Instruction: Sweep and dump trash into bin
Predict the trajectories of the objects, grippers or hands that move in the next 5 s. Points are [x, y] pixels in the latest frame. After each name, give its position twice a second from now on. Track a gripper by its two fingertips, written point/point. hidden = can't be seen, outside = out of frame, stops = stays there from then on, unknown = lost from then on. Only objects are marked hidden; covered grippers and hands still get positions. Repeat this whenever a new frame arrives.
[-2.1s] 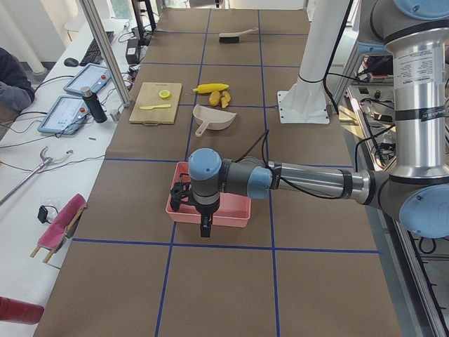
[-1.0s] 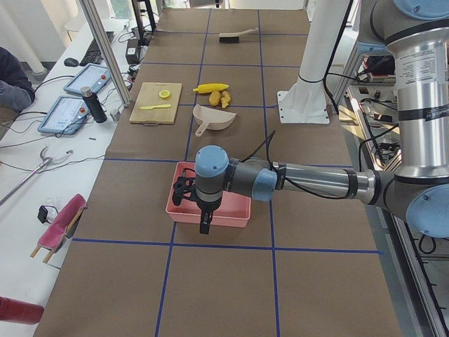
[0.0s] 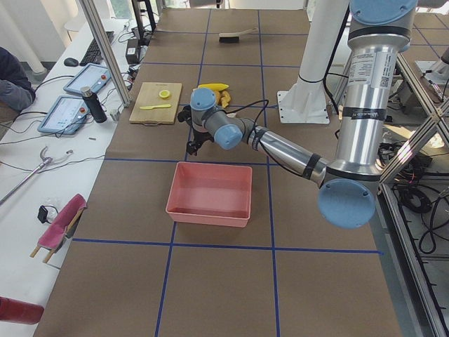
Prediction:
hand brush with black bristles: [234, 36] [234, 36] [234, 36] [234, 36] [234, 36] [234, 36] [234, 37] [233, 37] [229, 35] [222, 38] [215, 43]
robot's left gripper: [195, 154]/[211, 142] [193, 140]/[212, 134] [191, 138]/[210, 135] [194, 133]/[212, 134] [196, 124]/[214, 126] [198, 128]/[215, 129] [193, 132]/[211, 134] stops
robot's right gripper: [220, 12]/[219, 7] [232, 21]/[230, 16] [243, 28]/[240, 23] [247, 34]/[244, 29] [250, 38]/[246, 33] [253, 39]/[249, 34] [254, 39]/[252, 35] [253, 39]/[253, 38] [250, 38]/[249, 36] [239, 36]/[238, 34] [234, 43]/[233, 41]

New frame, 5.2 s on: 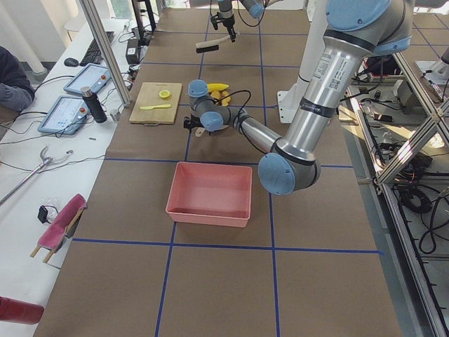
hand brush with black bristles: [213, 45] [215, 56] [217, 66] [219, 77] [221, 85] [223, 93] [224, 96] [225, 98] [225, 95] [224, 84] [232, 79]
yellow corn cob: [211, 88] [211, 88] [211, 88] [211, 89] [212, 94] [213, 99] [214, 101] [214, 104] [215, 107] [216, 110] [218, 112]
toy ginger root: [225, 99] [225, 99] [225, 99] [226, 99] [229, 100] [232, 102] [234, 104] [236, 106] stops
robot's left gripper: [192, 132]/[209, 134] [194, 132]/[210, 134] [199, 133]/[206, 134] [202, 133]/[203, 133] [203, 133]/[203, 133] [203, 133]/[203, 133] [203, 133]/[203, 133] [203, 134]/[204, 134] [204, 135]/[204, 135] [206, 138]/[207, 138] [210, 141]/[211, 142]
robot's right gripper: [235, 45]/[234, 43] [240, 57]/[239, 54] [245, 67]/[244, 64] [241, 79]/[240, 76] [239, 88]/[238, 85] [241, 97]/[241, 94] [243, 102]/[242, 99] [241, 106]/[241, 104] [238, 106]/[239, 104] [239, 97]/[240, 96] [253, 85]/[255, 83]

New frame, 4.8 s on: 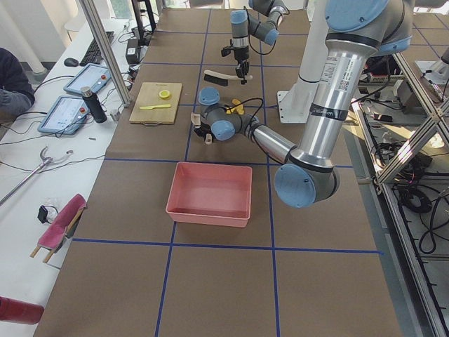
beige dustpan: [212, 121] [216, 122] [220, 122] [223, 123] [225, 124] stops
hand brush with black bristles: [223, 78] [244, 81] [254, 84] [253, 87] [249, 92] [245, 98] [245, 103] [244, 107] [243, 110] stops
yellow corn cob: [217, 112] [221, 113] [225, 113] [227, 114] [228, 115] [230, 116] [231, 117] stops
toy ginger root: [239, 107] [239, 107] [239, 107] [239, 107] [240, 109] [241, 110] [242, 112] [243, 114] [242, 115] hidden hidden
robot's left gripper: [209, 140]/[209, 140] [212, 141]/[213, 141] [217, 143]/[218, 143] [220, 144]/[220, 144] [221, 147]/[221, 147] [222, 144]/[223, 144] stops
robot's right gripper: [245, 87]/[247, 86] [267, 87]/[268, 85] [276, 90]/[277, 88] [275, 92]/[276, 90] [272, 99]/[273, 97] [267, 105]/[268, 103] [266, 107]/[266, 106] [264, 114]/[265, 112] [264, 116]/[265, 115] stops

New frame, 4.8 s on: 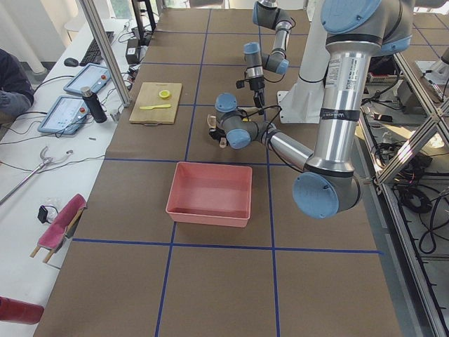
beige dustpan: [228, 124] [228, 123] [227, 122] [226, 121] [221, 119] [216, 117] [208, 119] [192, 131] [186, 148] [194, 174] [201, 191]
hand brush with black bristles: [243, 112] [240, 109] [237, 106] [234, 99] [227, 79] [220, 59] [215, 42] [212, 33] [212, 29] [217, 32] [221, 35]
yellow corn cob: [233, 119] [232, 119] [230, 118] [229, 117] [224, 115] [219, 112] [212, 113] [200, 122] [194, 137] [199, 161] [200, 178]
brownish toy potato: hidden hidden hidden hidden hidden hidden hidden hidden [205, 140] [212, 161] [214, 175]
toy ginger root: hidden hidden hidden [217, 115] [214, 112] [210, 109] [203, 110] [189, 119] [183, 135] [188, 162] [192, 182]
robot's left gripper: [223, 143]/[224, 143] [223, 143]/[223, 143] [223, 141]/[223, 142] [222, 139]/[223, 139] [222, 136]/[223, 136] [222, 133]/[223, 134] [213, 132]/[213, 132] [201, 143]/[202, 143] [213, 169]/[214, 168] [221, 193]/[222, 193] [234, 199]/[235, 199]
robot's right gripper: [263, 117]/[264, 116] [259, 116]/[260, 115] [257, 112]/[258, 111] [258, 108]/[259, 107] [258, 92]/[259, 92] [251, 63]/[252, 64] [236, 40]/[237, 41] [229, 35]/[231, 35] [237, 35]/[238, 35] [241, 38]/[241, 38] [243, 40]/[243, 39]

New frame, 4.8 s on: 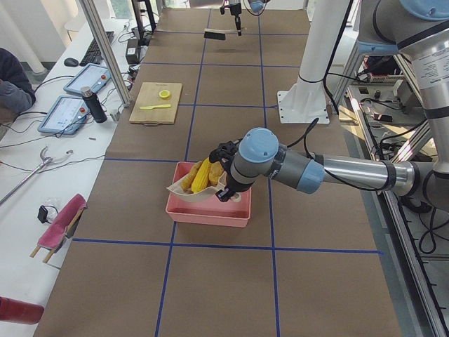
beige dustpan: [199, 190] [204, 193] [210, 197] [212, 181] [215, 148] [226, 131] [226, 127] [227, 124] stops
hand brush with black bristles: [220, 34] [223, 36] [226, 38] [228, 40] stops
yellow corn cob: [202, 175] [198, 182] [194, 189] [193, 193] stops
brownish toy potato: [215, 173] [213, 179] [211, 185] [210, 189] stops
toy ginger root: [191, 177] [193, 189] [195, 201] [198, 208] stops
robot's left gripper: [228, 197]/[229, 196] [242, 204]/[243, 204] [244, 208]/[244, 207] [236, 190]/[236, 190] [230, 160]/[231, 160] [225, 144]/[226, 144] [225, 129]/[226, 129] [223, 127]/[223, 127] [220, 127]/[221, 127] [212, 124]/[229, 128] [200, 137]/[218, 137]
robot's right gripper: [241, 39]/[241, 38] [245, 41]/[245, 40] [247, 41]/[247, 40] [248, 41]/[248, 40] [248, 42]/[247, 41] [246, 44]/[246, 42] [244, 43]/[243, 39] [232, 33]/[232, 28] [221, 20]/[221, 14] [220, 12]/[221, 6] [217, 8]/[218, 1]

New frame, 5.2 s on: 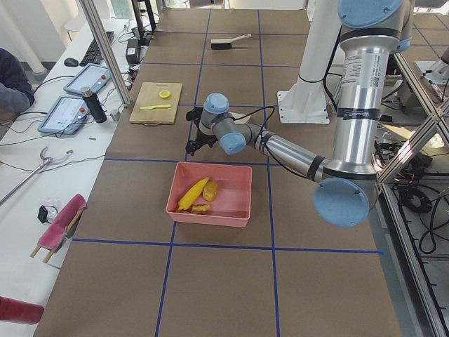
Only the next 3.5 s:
robot's left gripper: [192, 155]/[209, 148] [196, 212]/[203, 193] [213, 224]/[216, 201] [225, 240]/[225, 215] [234, 257]/[229, 232] [236, 264]/[230, 238] [244, 270]/[237, 244] [246, 269]/[238, 243]

